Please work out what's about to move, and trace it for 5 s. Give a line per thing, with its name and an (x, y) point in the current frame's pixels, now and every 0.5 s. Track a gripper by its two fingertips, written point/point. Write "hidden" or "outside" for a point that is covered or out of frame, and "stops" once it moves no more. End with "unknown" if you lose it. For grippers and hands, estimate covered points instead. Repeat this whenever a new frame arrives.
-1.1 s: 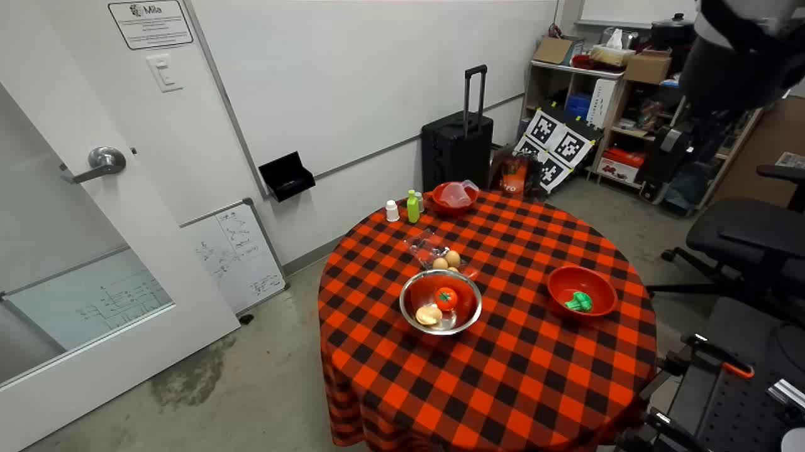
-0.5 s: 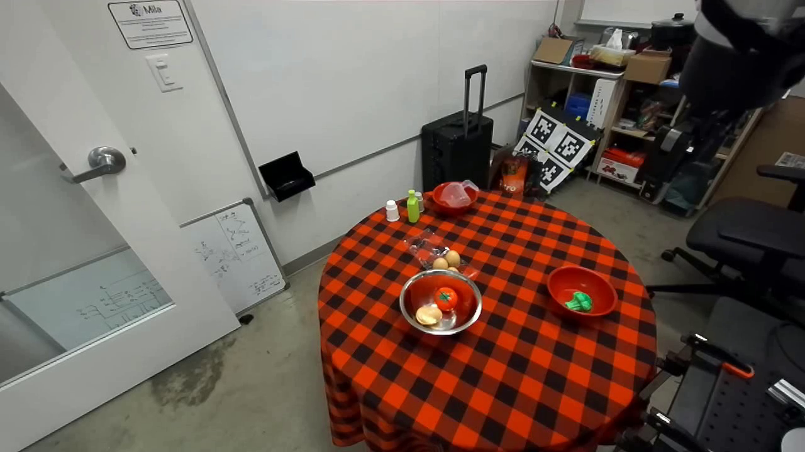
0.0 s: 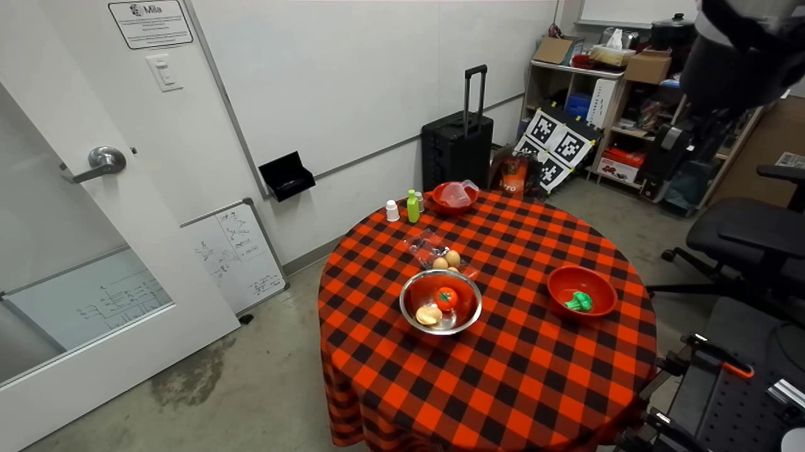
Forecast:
gripper: (696, 155)/(648, 191) (689, 170)/(643, 191) (677, 198)/(636, 209) (649, 227)/(610, 234) (633, 263)/(594, 267) (620, 280)/(582, 283) (609, 286)/(572, 287) (600, 288)/(564, 288) (595, 292)/(560, 292) (594, 296)/(559, 295) (595, 299)/(560, 298)

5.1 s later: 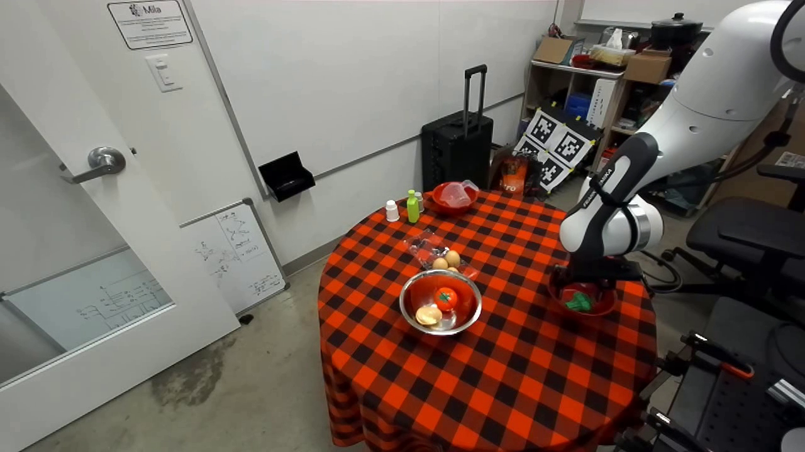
green toy broccoli: (579, 301) (579, 301) (578, 301) (575, 294) (577, 280) (572, 290) (560, 307) (549, 324) (538, 340) (530, 342) (528, 342)
gripper: (595, 300)/(560, 298) (588, 306)/(569, 304) (588, 305)/(570, 304) (584, 296)/(566, 293) (585, 281)/(567, 278) (575, 290)/(557, 290) (565, 308)/(547, 310) (559, 330)/(541, 332) (543, 338)/(526, 340) (539, 339)/(515, 340) (547, 333)/(512, 333)

